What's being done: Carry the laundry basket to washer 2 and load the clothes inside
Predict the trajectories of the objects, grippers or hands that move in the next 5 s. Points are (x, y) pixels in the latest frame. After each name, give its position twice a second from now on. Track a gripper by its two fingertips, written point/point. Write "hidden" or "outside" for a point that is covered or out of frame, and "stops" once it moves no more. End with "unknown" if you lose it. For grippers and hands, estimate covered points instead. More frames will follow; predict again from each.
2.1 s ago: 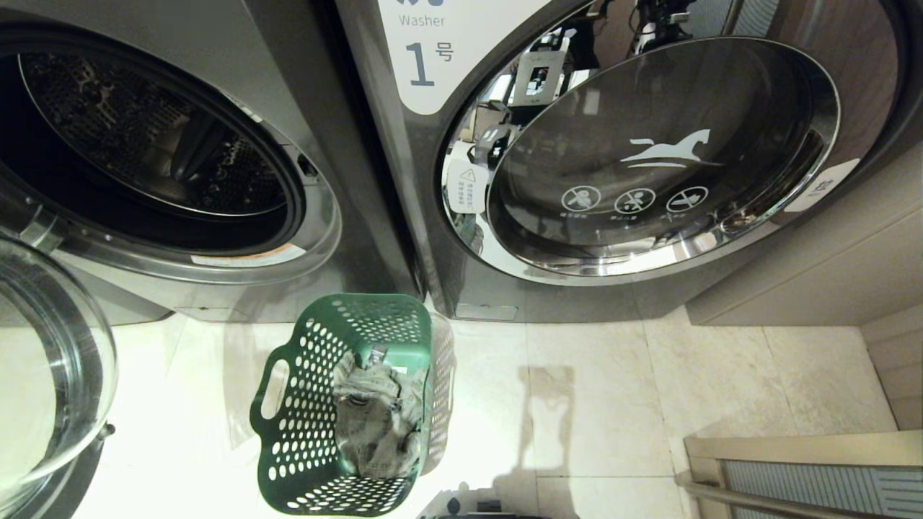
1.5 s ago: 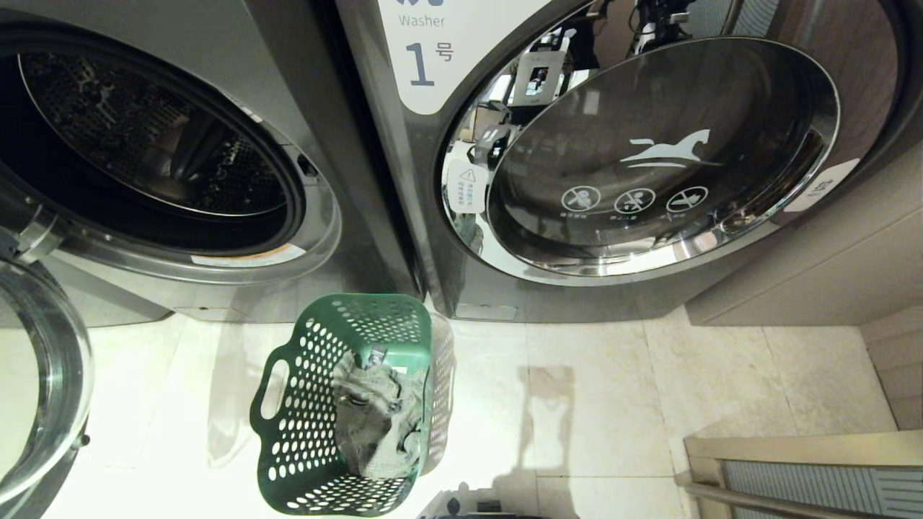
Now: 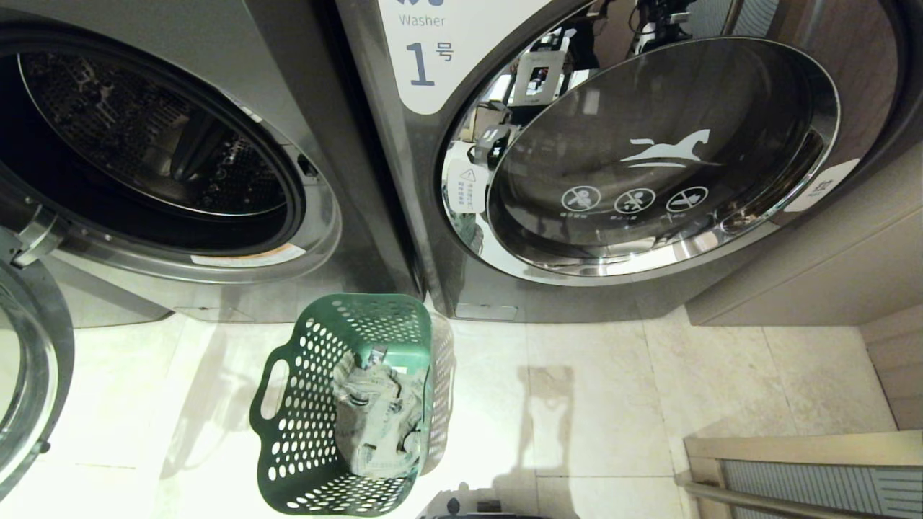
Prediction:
grey denim shorts: (378, 415) (378, 415) (378, 415) (378, 415) (378, 415) (378, 415) (378, 415) (378, 415) (378, 415) (378, 415) (380, 390)
round washer door with glass window: (0, 375) (0, 375) (0, 375) (0, 375) (0, 375) (0, 375) (0, 375) (0, 375) (0, 375) (0, 375) (0, 337)
robot's left gripper: outside outside (56, 388)/(60, 388) outside outside outside stops

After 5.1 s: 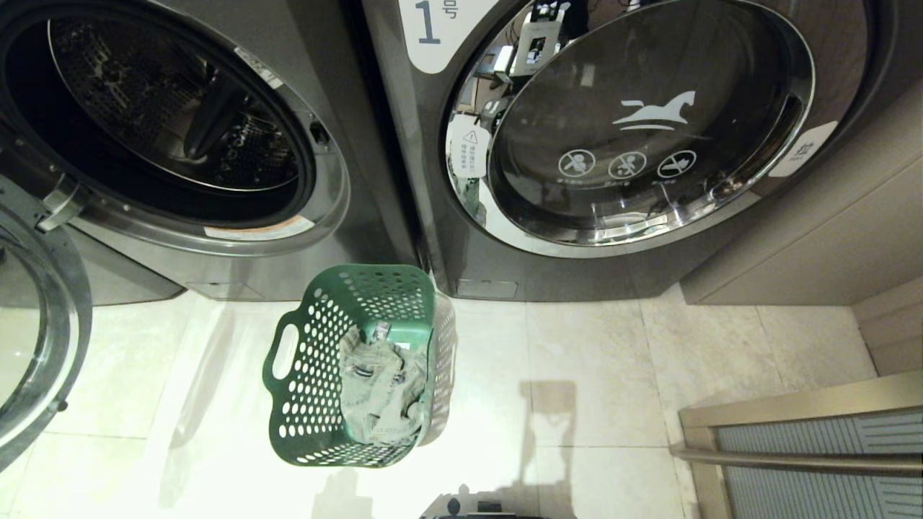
grey denim shorts: (381, 386) (385, 373) (392, 373) (433, 373) (472, 373) (502, 374) (513, 375) (517, 375) (538, 382) (606, 411) (657, 440)
round washer door with glass window: (0, 332) (0, 313) (0, 313) (21, 311) (50, 308) (74, 304) (90, 301) (94, 299) (122, 280) (227, 226) (336, 199)

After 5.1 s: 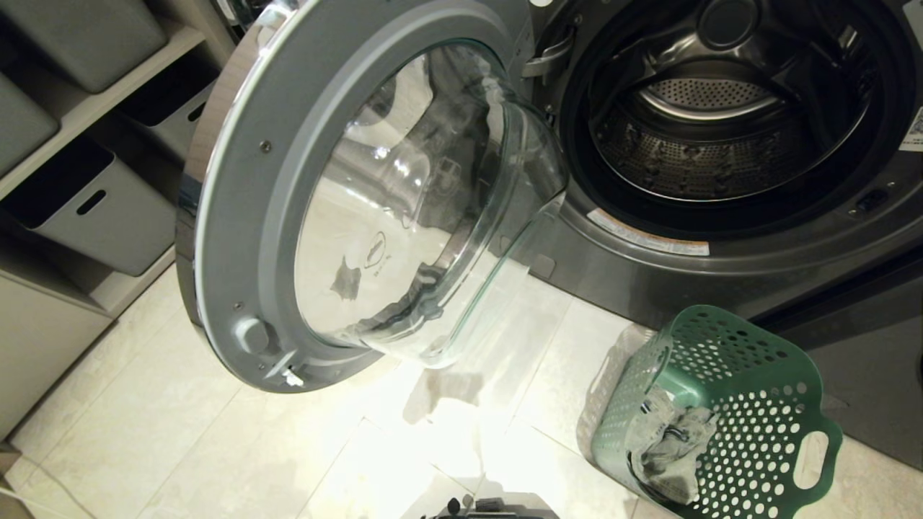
grey denim shorts: (671, 448) (671, 448) (671, 448) (672, 453) (676, 469) (681, 482) stops
round washer door with glass window: (365, 192) (365, 192) (365, 192) (363, 196) (352, 217) (342, 238) stops
robot's right gripper: outside outside outside outside outside outside outside outside (829, 464)/(832, 465) (794, 480)/(797, 480) (752, 502)/(773, 507)

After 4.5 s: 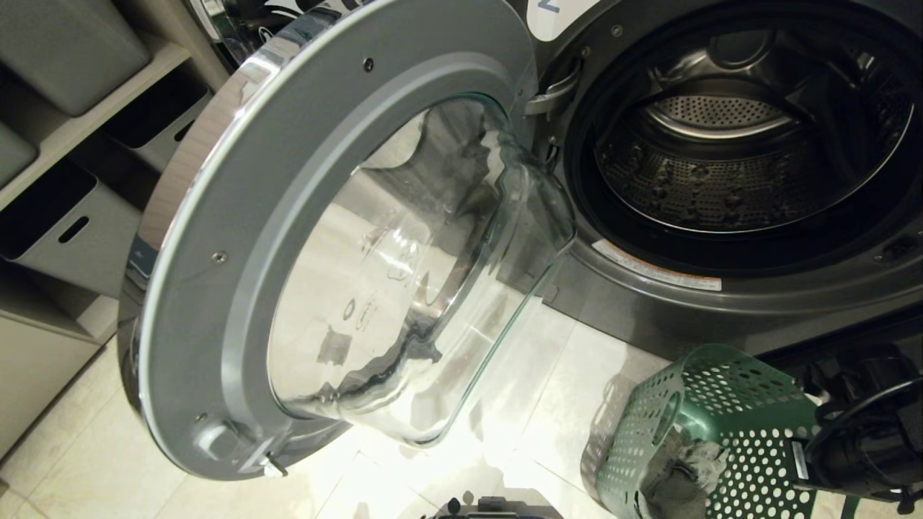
robot's right gripper: (797, 479)/(800, 480) (756, 501)/(775, 505) (713, 513)/outside (689, 493)/(733, 505) (673, 482)/(717, 491) (659, 465)/(701, 468) (644, 449)/(684, 449) (635, 435)/(674, 433) (629, 439)/(666, 436) (636, 441)/(659, 439) (647, 444)/(649, 444)

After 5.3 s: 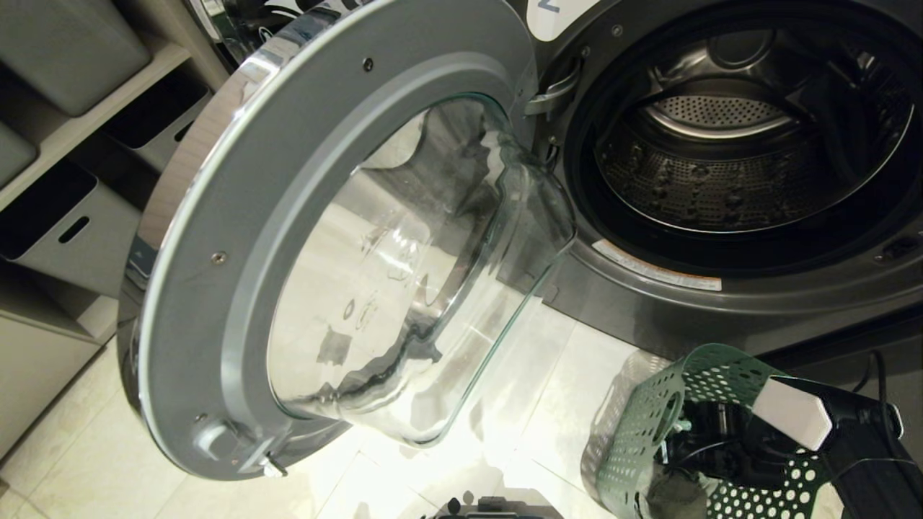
grey denim shorts: (681, 482) (683, 477) (693, 458) (703, 438) (703, 403) (684, 354) (671, 306) (669, 253) (674, 219) (680, 208) (686, 187)
robot's right gripper: (650, 446)/(652, 446) (673, 455)/(675, 456) (710, 468)/(713, 468) (751, 447)/(754, 447) (748, 363)/(751, 361) (727, 292)/(730, 290) (694, 230)/(697, 227) (711, 159)/(715, 158) (737, 127)/(741, 125) (742, 109)/(746, 108) (775, 70)/(780, 70)

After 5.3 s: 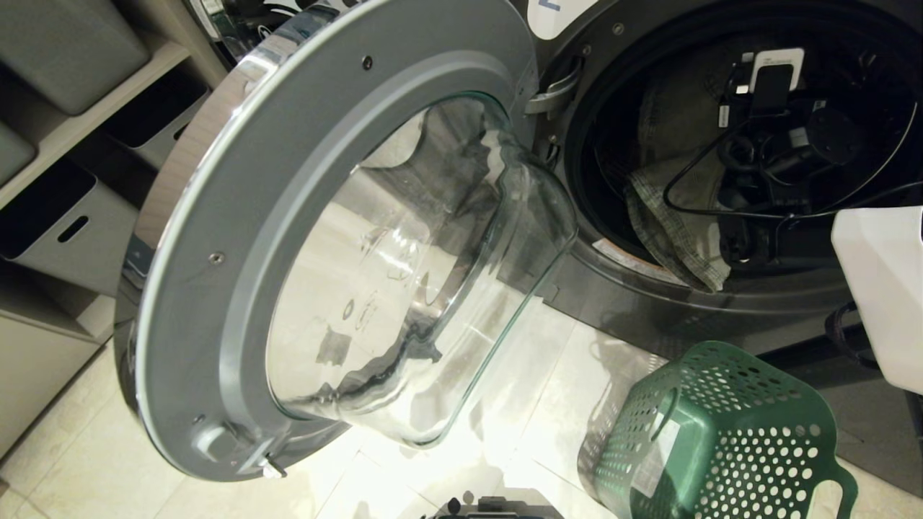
grey denim shorts: (691, 173) (685, 174) (682, 182) (676, 190) (671, 199) (669, 192) (668, 186) stops
robot's right gripper: (782, 60)/(786, 60) (769, 69)/(773, 69) (751, 120)/(755, 120) (719, 167)/(723, 167) (700, 198)/(703, 198) (708, 190)/(711, 190) (704, 186)/(726, 187) (695, 171)/(748, 174) (682, 209)/(747, 204) (671, 234)/(739, 231) (692, 244)/(767, 251)

